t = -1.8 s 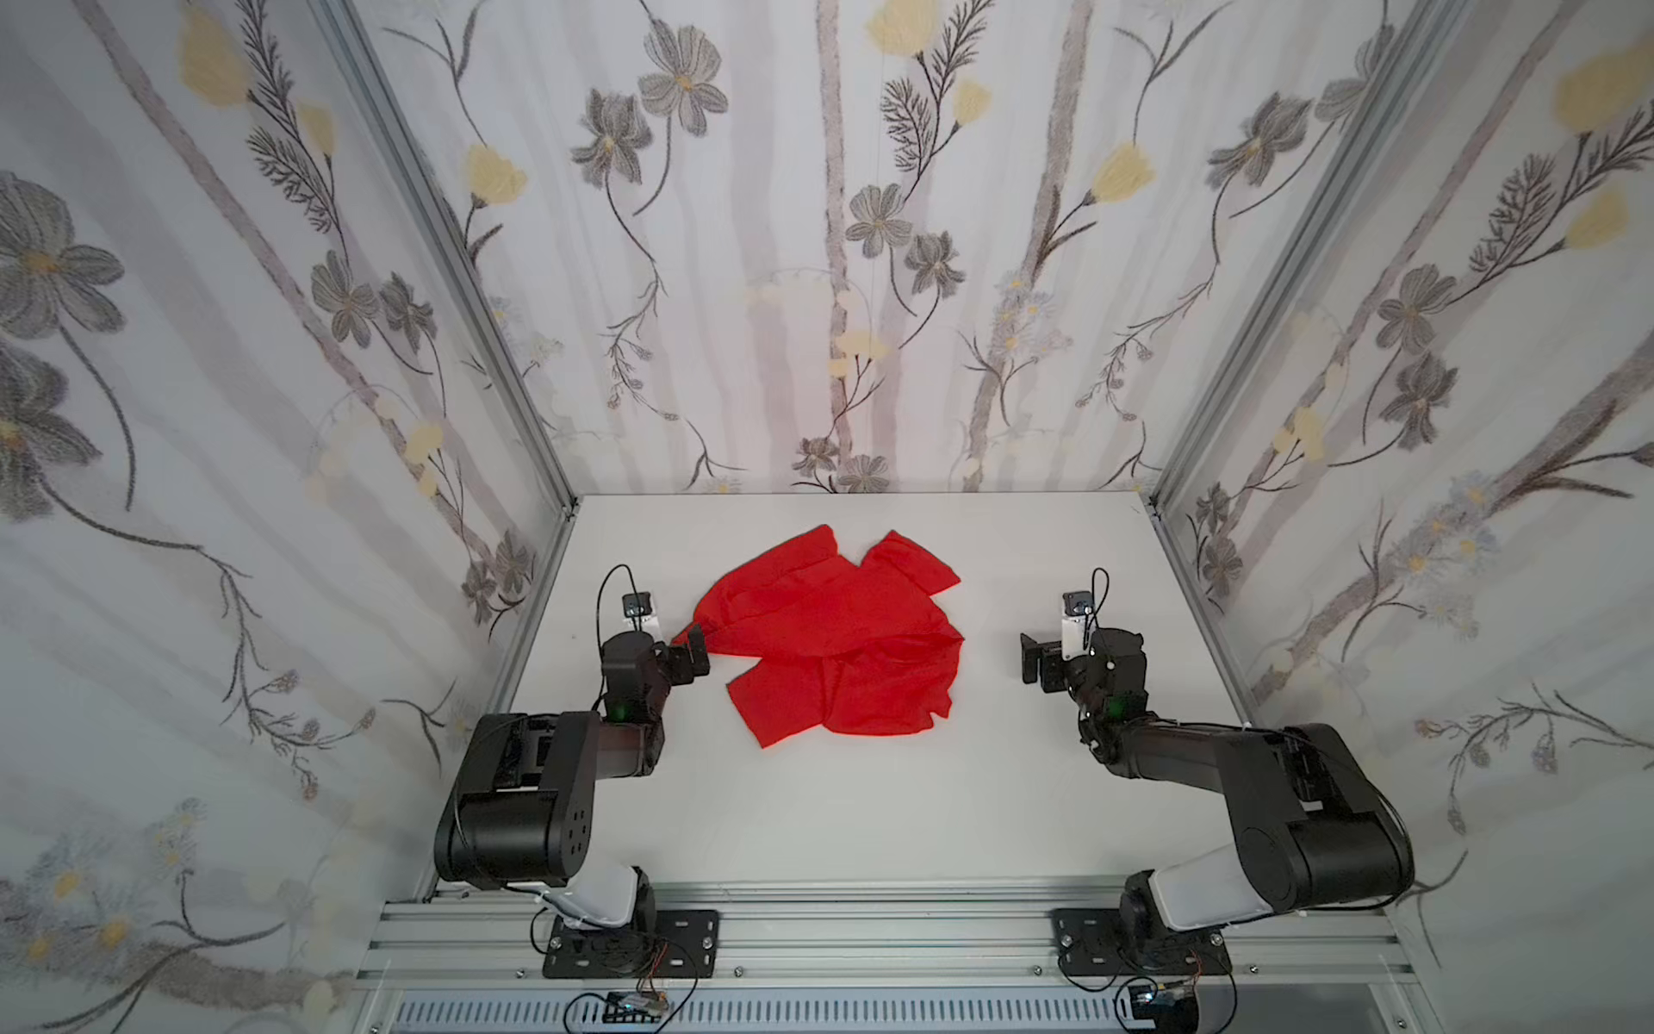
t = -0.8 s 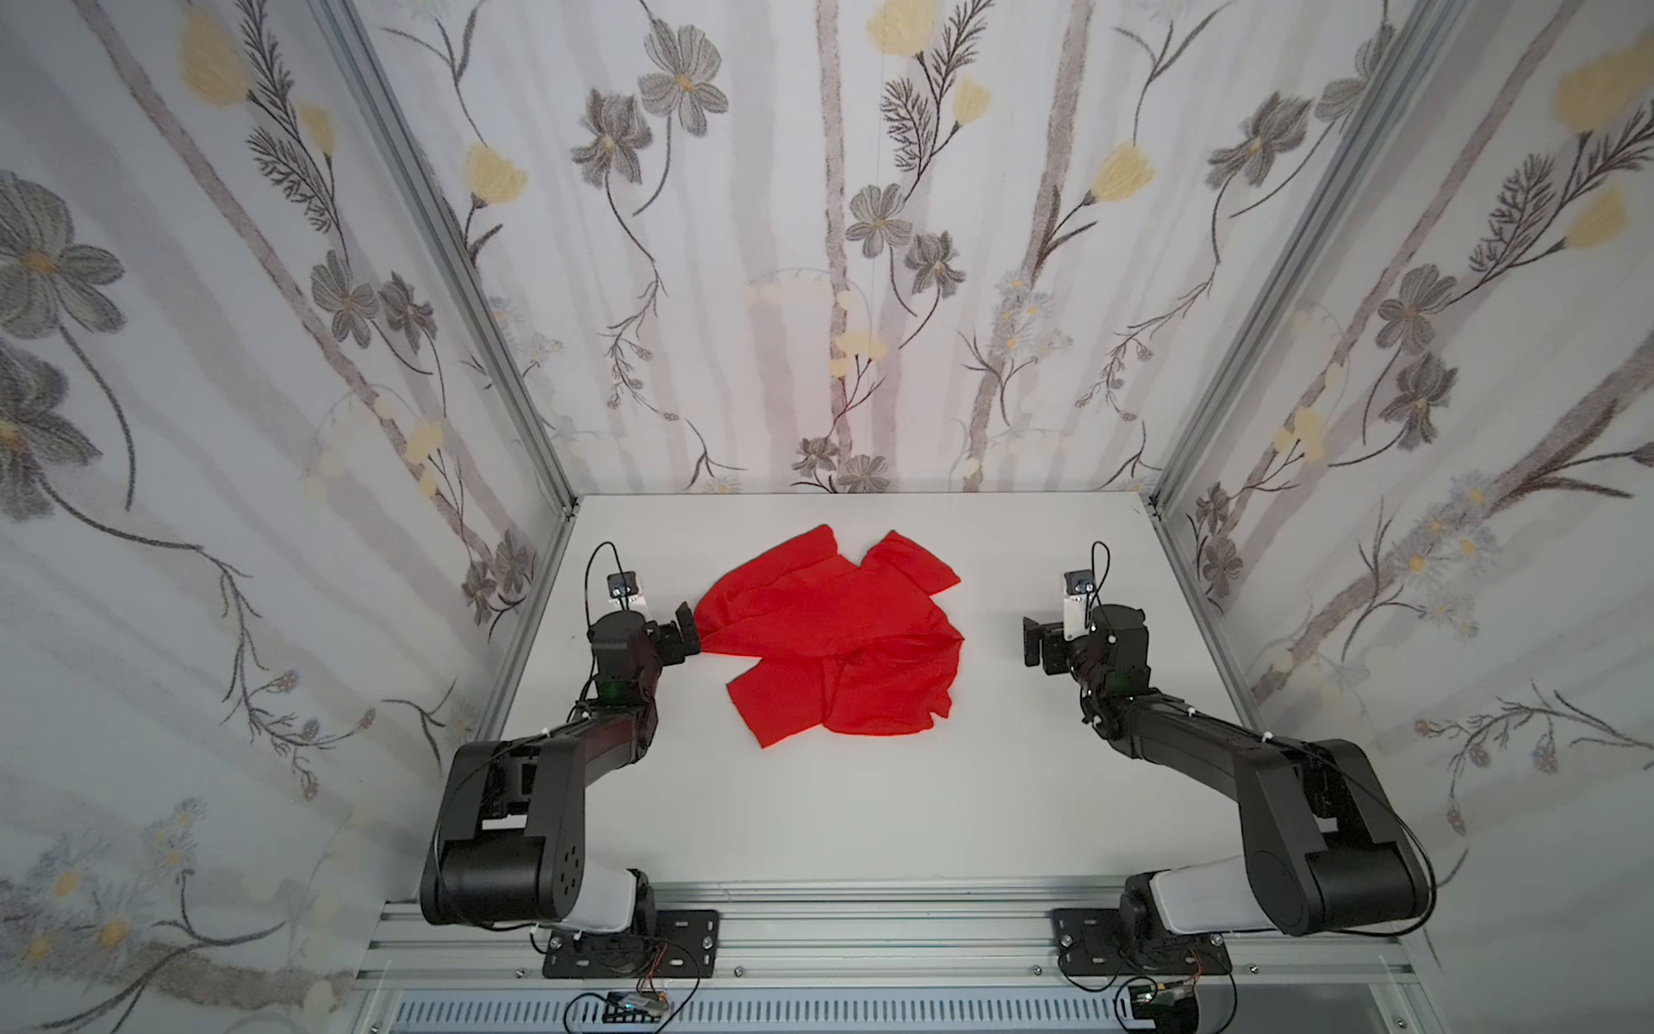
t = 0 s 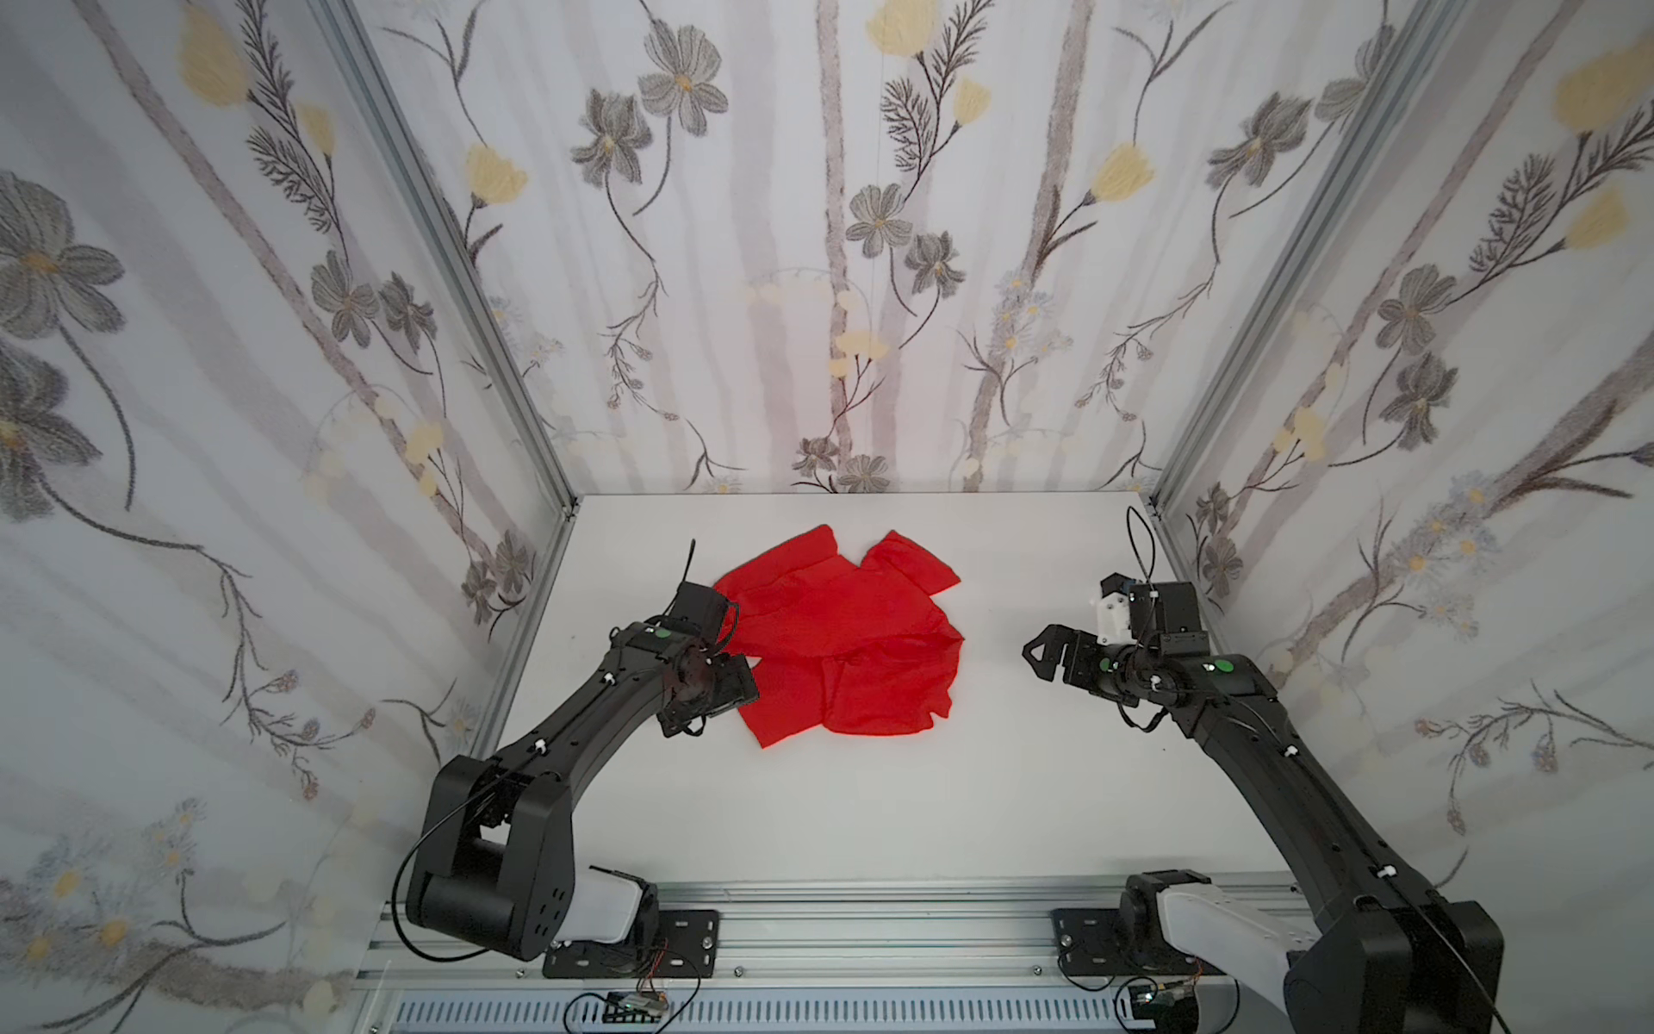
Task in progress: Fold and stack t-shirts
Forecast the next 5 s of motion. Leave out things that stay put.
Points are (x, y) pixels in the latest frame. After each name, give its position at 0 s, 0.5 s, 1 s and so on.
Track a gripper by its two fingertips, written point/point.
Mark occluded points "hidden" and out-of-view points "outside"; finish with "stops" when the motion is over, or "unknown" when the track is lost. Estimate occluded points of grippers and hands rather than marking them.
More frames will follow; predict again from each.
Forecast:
red t-shirt: (835, 633) (835, 633) (864, 619) (863, 568) (857, 596) (854, 647) (853, 663) (857, 666) (917, 636) (957, 622) (972, 618)
robot's left gripper: (691, 716)/(746, 692) (748, 739)/(787, 729) (835, 618)/(838, 617) (862, 375)/(865, 374) (899, 426)/(903, 426) (943, 493)/(946, 493) (965, 523)/(968, 522) (935, 542)/(964, 541) (781, 625)/(855, 644) (833, 697)/(895, 707) (877, 696)/(896, 701)
robot's right gripper: (1025, 651)/(1081, 670) (1014, 673)/(1071, 689) (1015, 667)/(1073, 683) (1003, 614)/(1058, 630) (974, 626)/(1021, 622) (959, 608)/(1002, 568) (947, 564)/(983, 532) (948, 550)/(950, 547) (1038, 480)/(1040, 480) (1072, 490)/(1073, 490) (1086, 497)/(1088, 497)

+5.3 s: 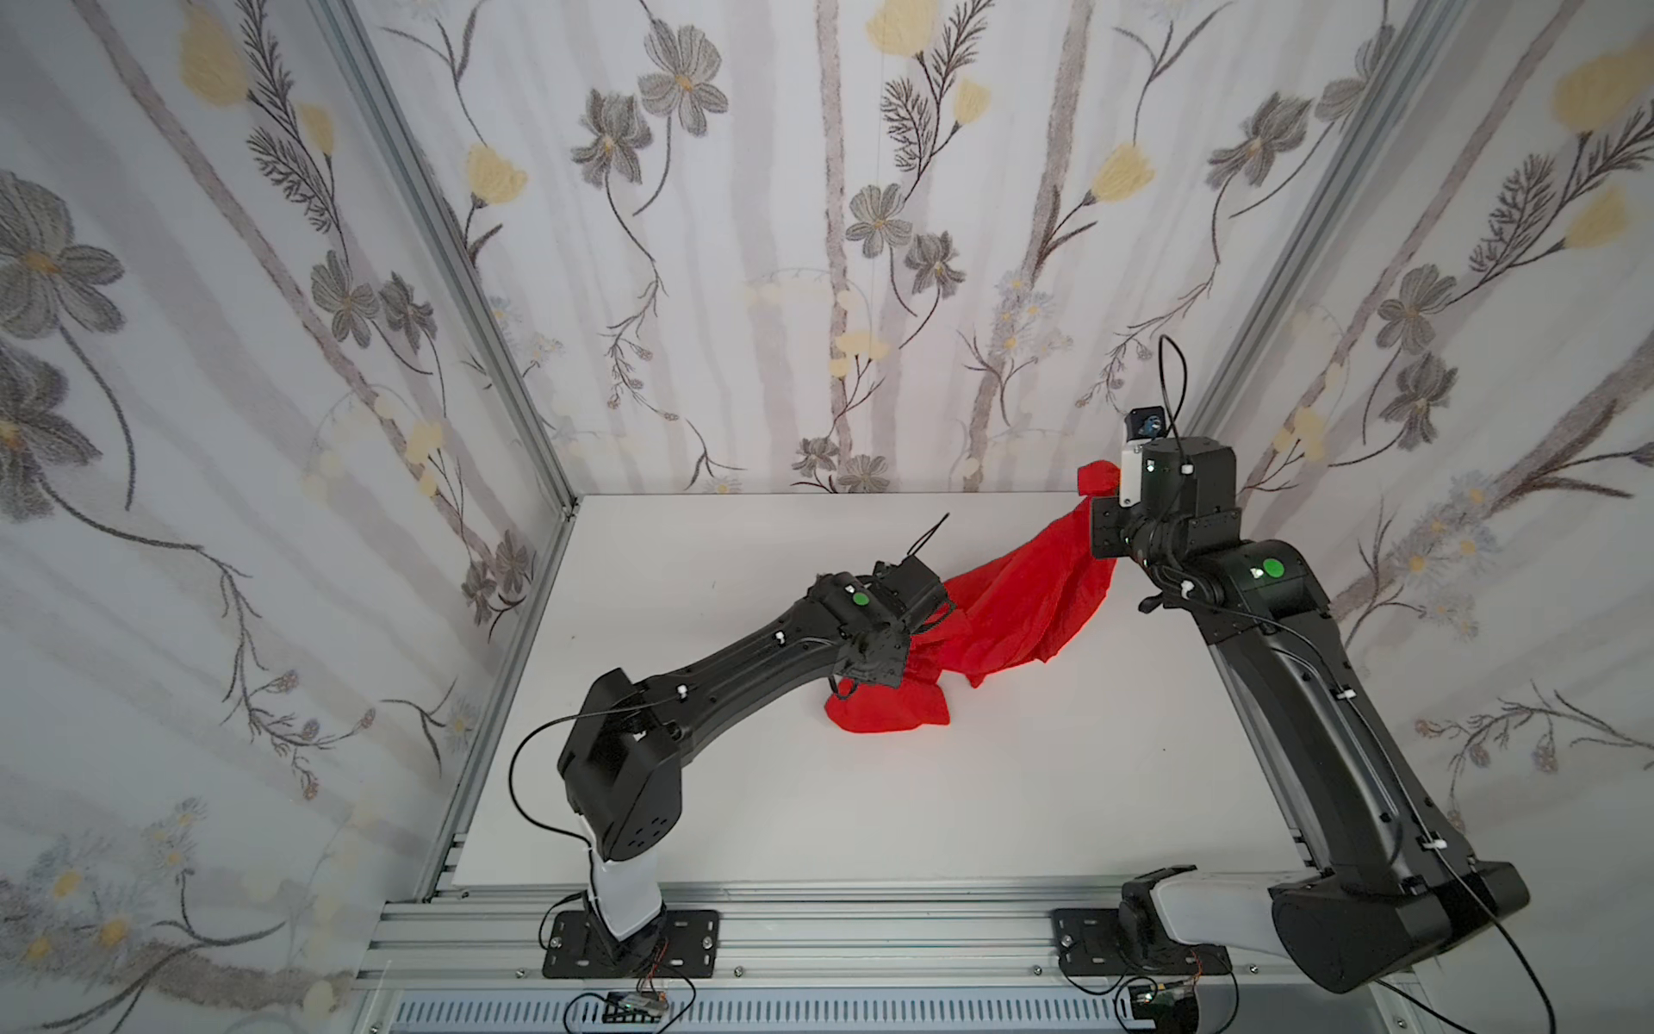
red t-shirt: (982, 613) (945, 635) (919, 661) (921, 664) (918, 664) (917, 664) (921, 664) (968, 652) (956, 593) (1013, 602) (996, 669)
robot's left gripper: (864, 661)/(865, 662) (760, 590)/(762, 590) (799, 612)/(858, 626) (905, 724)/(949, 758) (943, 763)/(978, 790) (932, 769)/(953, 786) (938, 767)/(941, 769) (909, 601)/(910, 602) (758, 477)/(760, 478) (681, 510)/(683, 511) (760, 388)/(762, 388)
robot's right gripper: (1117, 496)/(1119, 496) (1173, 490)/(1175, 490) (1050, 537)/(1052, 537) (1061, 560)/(1062, 560) (1073, 572)/(1074, 572) (1072, 577)/(1073, 577) (1074, 580)/(1075, 580) (1089, 510)/(1091, 511) (1139, 445)/(1141, 445) (1395, 516)/(1398, 515) (1203, 358)/(1206, 357)

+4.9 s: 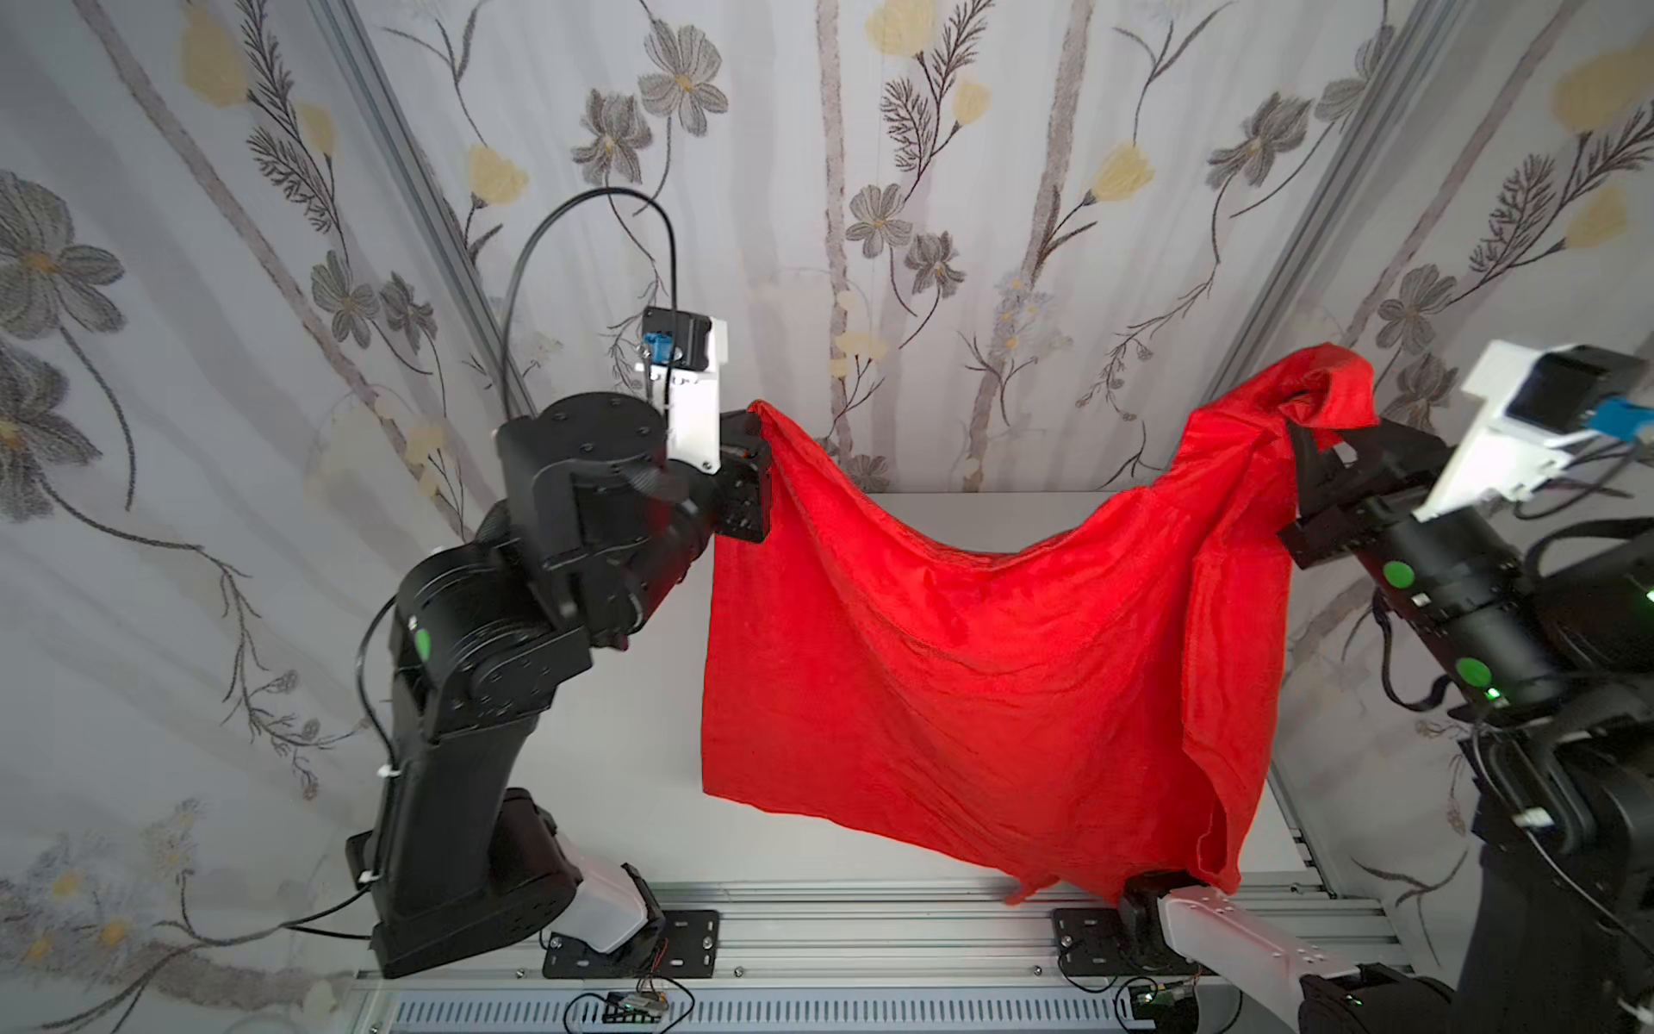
red t-shirt: (1029, 672) (905, 662) (890, 645) (886, 641) (886, 641) (886, 641) (882, 643) stops
robot's left gripper: (752, 421)/(754, 422) (739, 478)/(741, 478) (696, 546)/(748, 527) (706, 623)/(763, 606) (664, 770)/(702, 747) (684, 783)/(708, 763) (696, 781)/(700, 779) (697, 775)/(698, 774) (692, 775)/(693, 774) (687, 777)/(688, 776) (680, 767)/(681, 766)
robot's right gripper: (1288, 394)/(1291, 394) (1005, 454)/(1007, 454) (980, 446)/(1029, 464) (993, 499)/(1046, 518) (1052, 634)/(1117, 659) (1076, 674)/(1145, 705) (1072, 703)/(1141, 733) (1038, 802)/(1100, 823) (1038, 830)/(1080, 845) (1031, 848)/(1052, 857) (1042, 826)/(1043, 827)

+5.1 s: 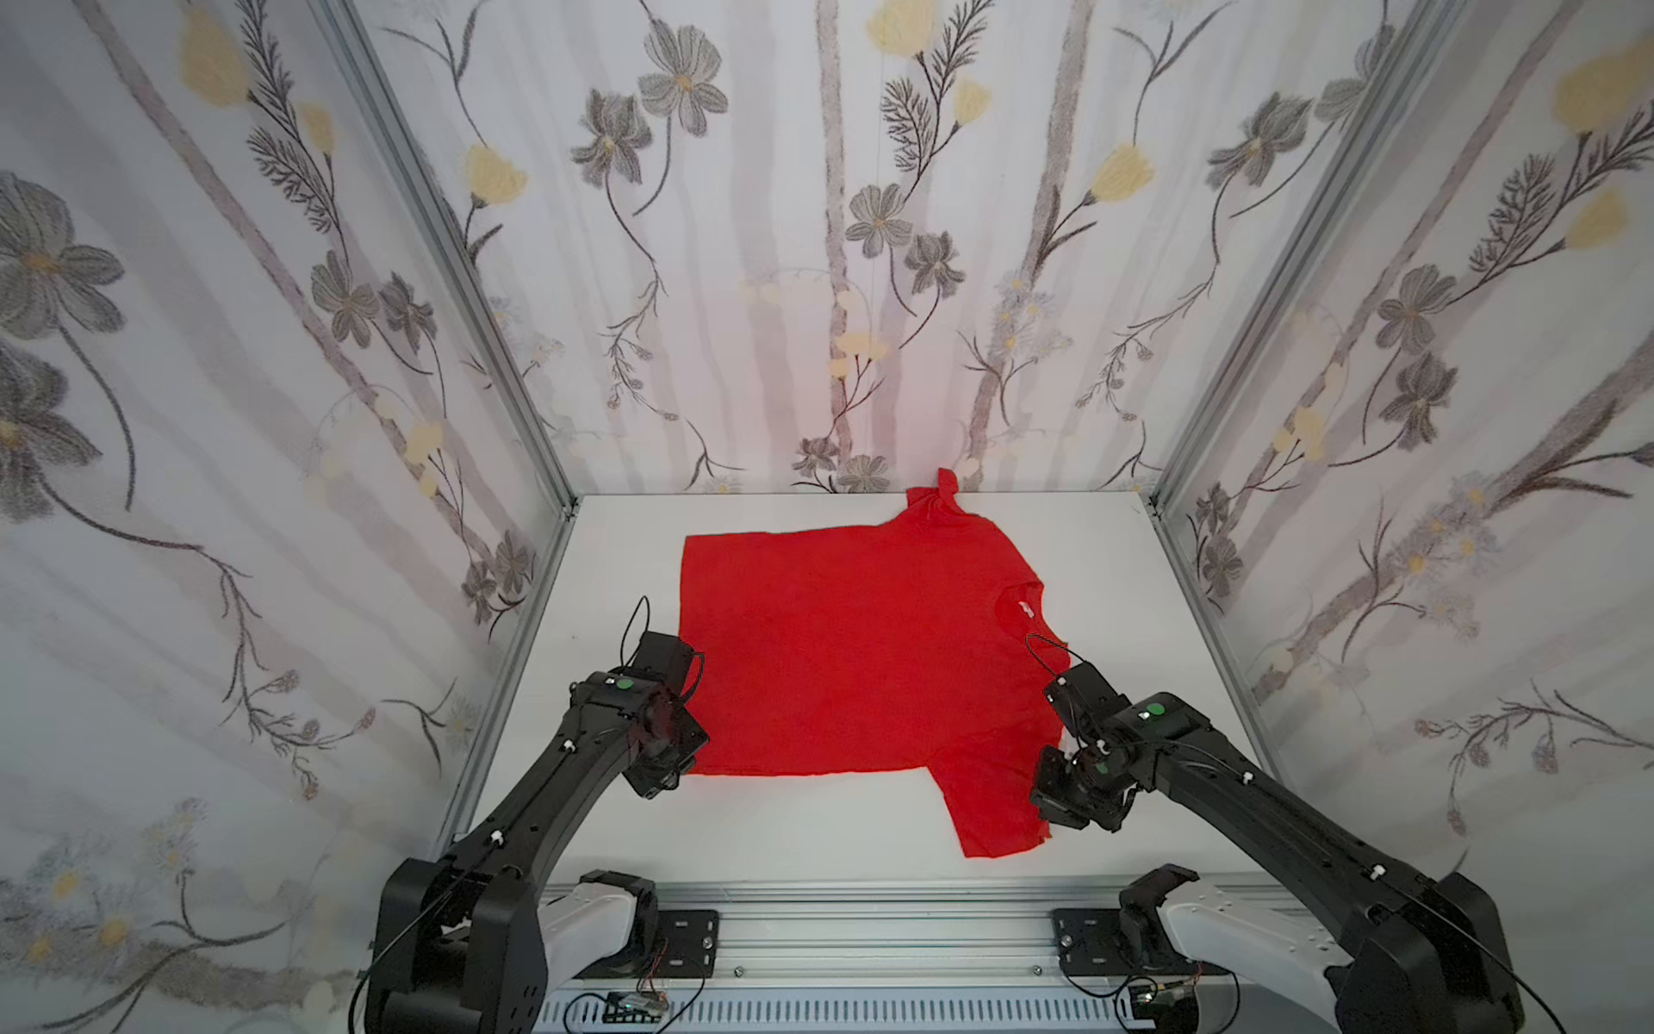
red t-shirt: (879, 654) (864, 638) (861, 624) (862, 619) stops
robot's left gripper: (677, 767)/(679, 766) (671, 736)/(672, 735) (669, 707)/(669, 706) (672, 684)/(674, 684) (671, 683)/(672, 683) (673, 653)/(674, 653) (676, 665)/(677, 664) (655, 681)/(679, 665) (626, 706)/(664, 663) (653, 730)/(678, 691) (661, 714)/(673, 695)
robot's right gripper: (1041, 816)/(1043, 816) (1012, 710)/(1014, 711) (979, 639)/(980, 640) (969, 603)/(970, 604) (960, 582)/(962, 583) (970, 585)/(971, 585) (961, 574)/(962, 574) (944, 570)/(952, 573) (938, 538)/(987, 561) (1003, 633)/(1051, 657) (1014, 643)/(1054, 669)

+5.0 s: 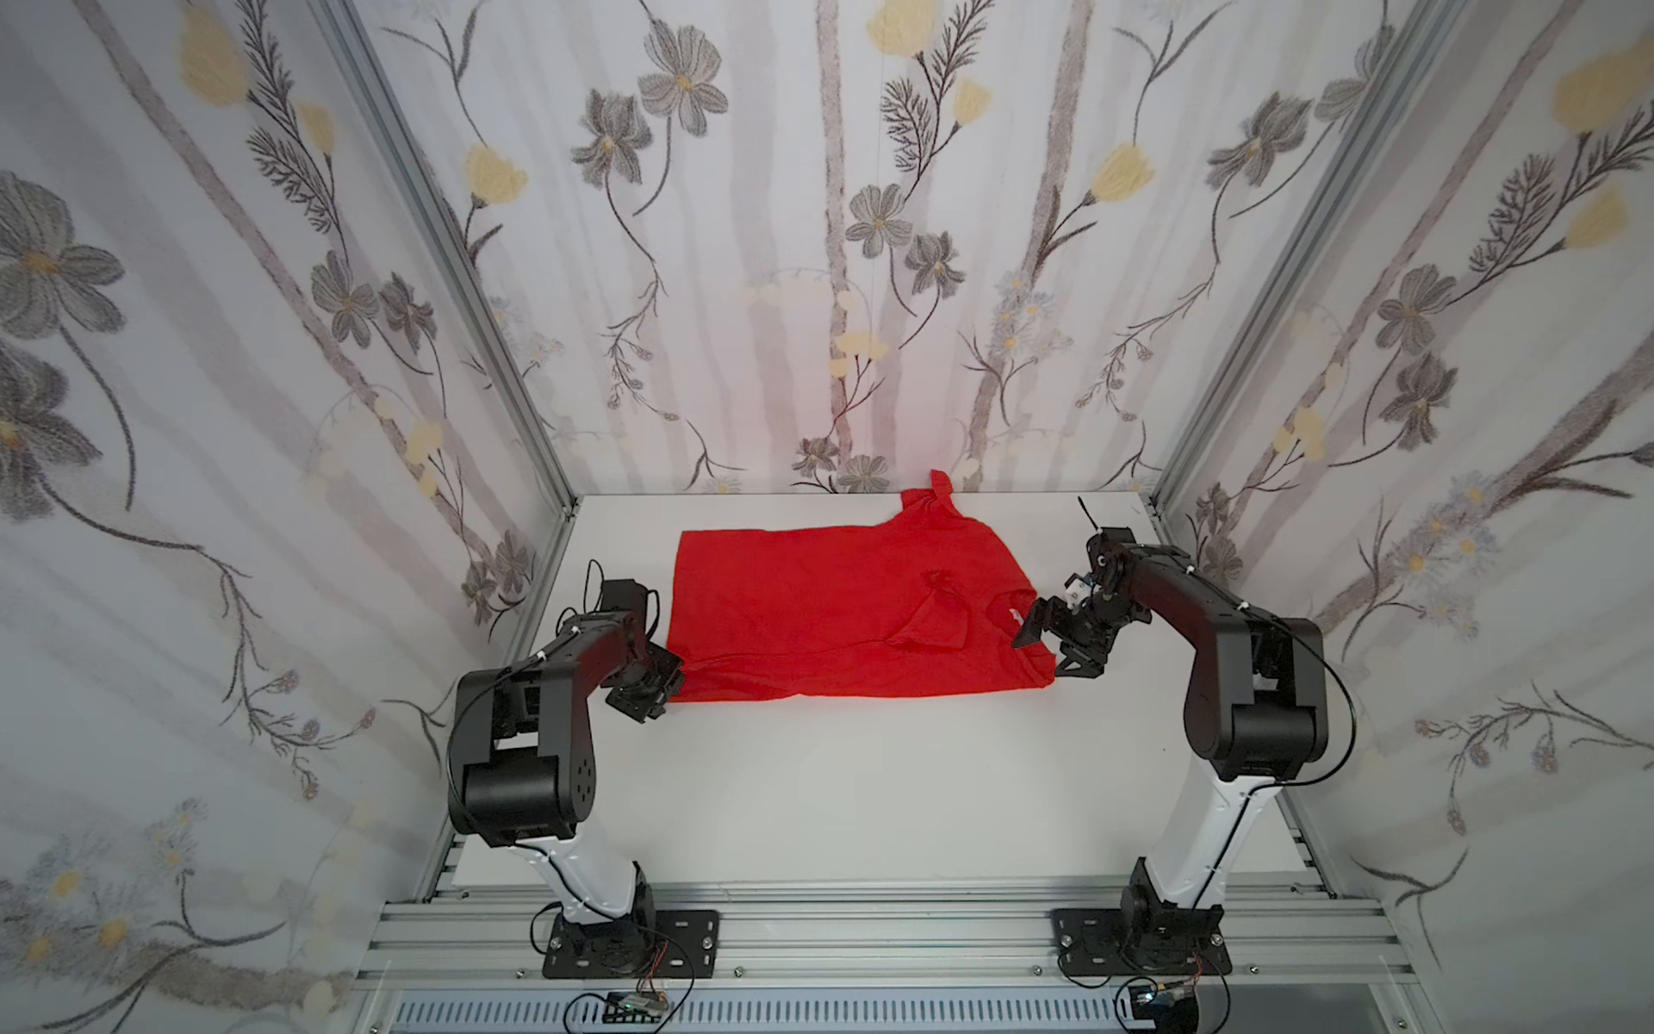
red t-shirt: (858, 607) (858, 607) (858, 607) (851, 596) (858, 643) (873, 680) stops
robot's left gripper: (662, 711)/(673, 695) (669, 692)/(669, 691) (669, 694)/(669, 693) (649, 681)/(649, 680) (641, 741)/(643, 740) (610, 820)/(647, 759) (613, 772)/(646, 720) (612, 733)/(673, 687) stops
robot's right gripper: (1013, 645)/(1052, 671) (1015, 666)/(1052, 689) (1023, 675)/(1048, 690) (1046, 644)/(1048, 645) (1063, 700)/(1065, 701) (1071, 731)/(1129, 764) (1016, 675)/(1072, 697) (951, 679)/(999, 697) (964, 685)/(1010, 704) (964, 691)/(1002, 708) (974, 694)/(976, 694)

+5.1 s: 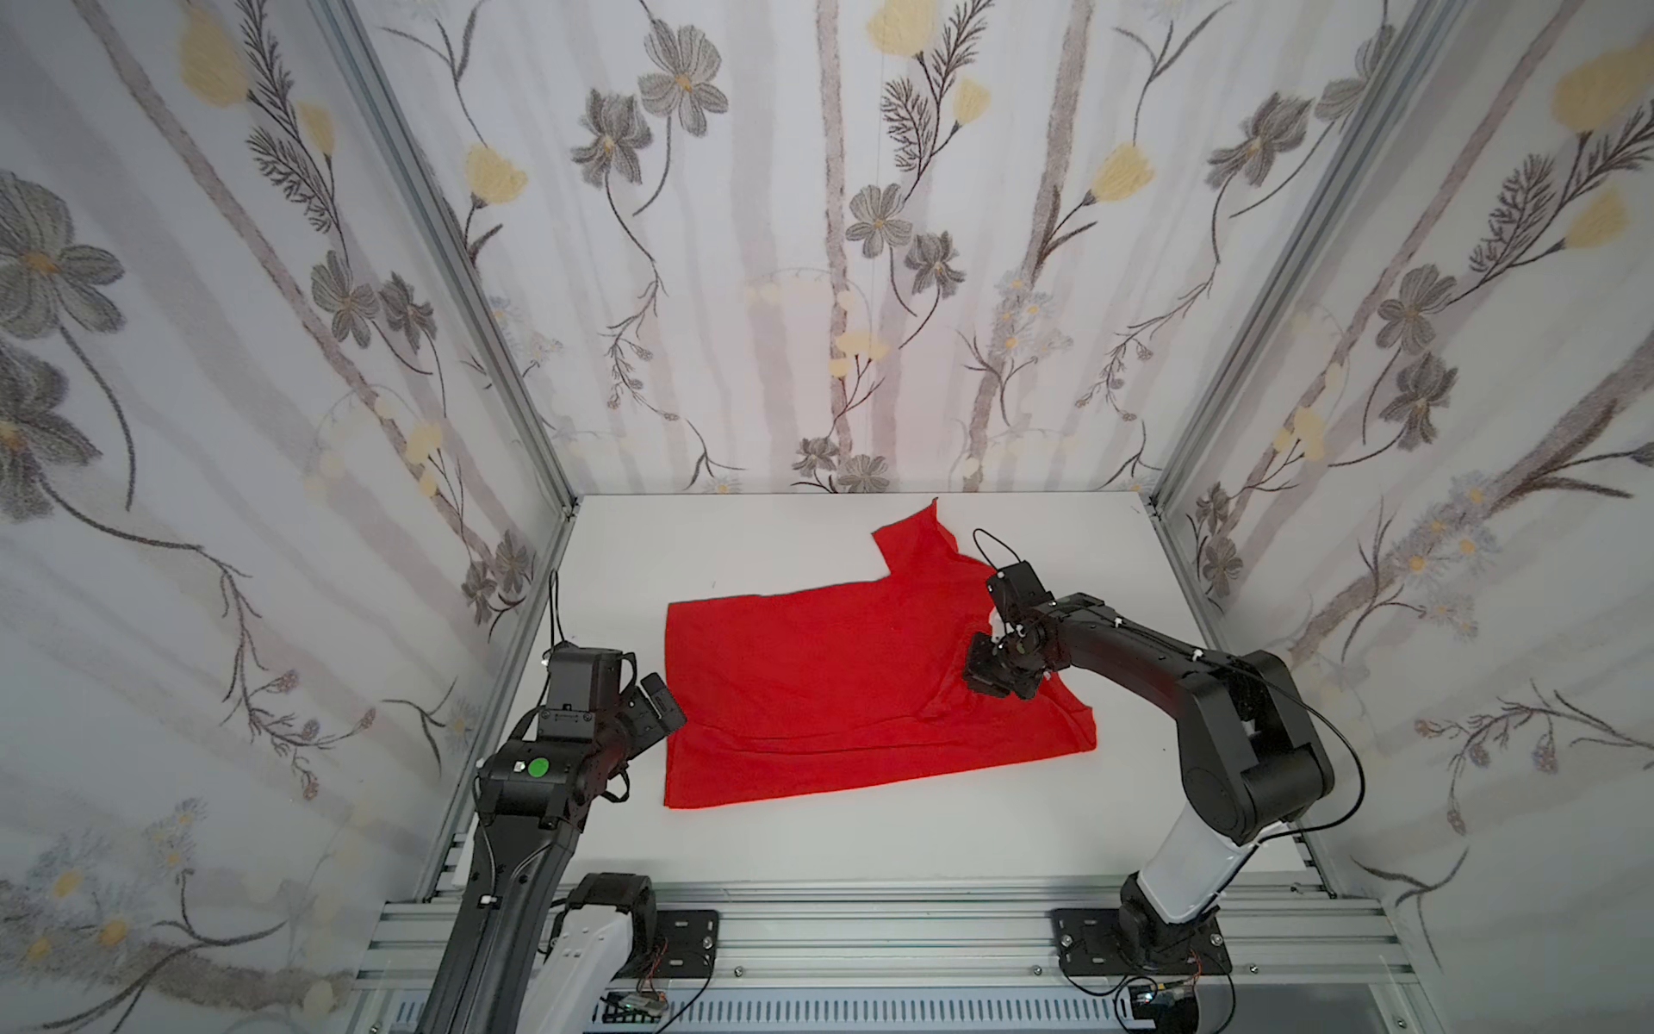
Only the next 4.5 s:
robot's left gripper: (603, 741)/(667, 698) (595, 742)/(660, 698) (593, 743)/(658, 699) (601, 734)/(664, 689) (612, 744)/(662, 686) (621, 722)/(667, 663) (620, 710)/(667, 652) (649, 605)/(698, 574) (651, 616)/(695, 598) (681, 619)/(691, 614)
robot's right gripper: (969, 685)/(970, 686) (925, 652)/(927, 652) (871, 600)/(898, 613) (909, 487)/(931, 508) (943, 475)/(961, 505) (926, 492)/(936, 517) (926, 510)/(933, 526) (909, 543)/(925, 560) (893, 548)/(920, 561) (908, 549)/(920, 552)

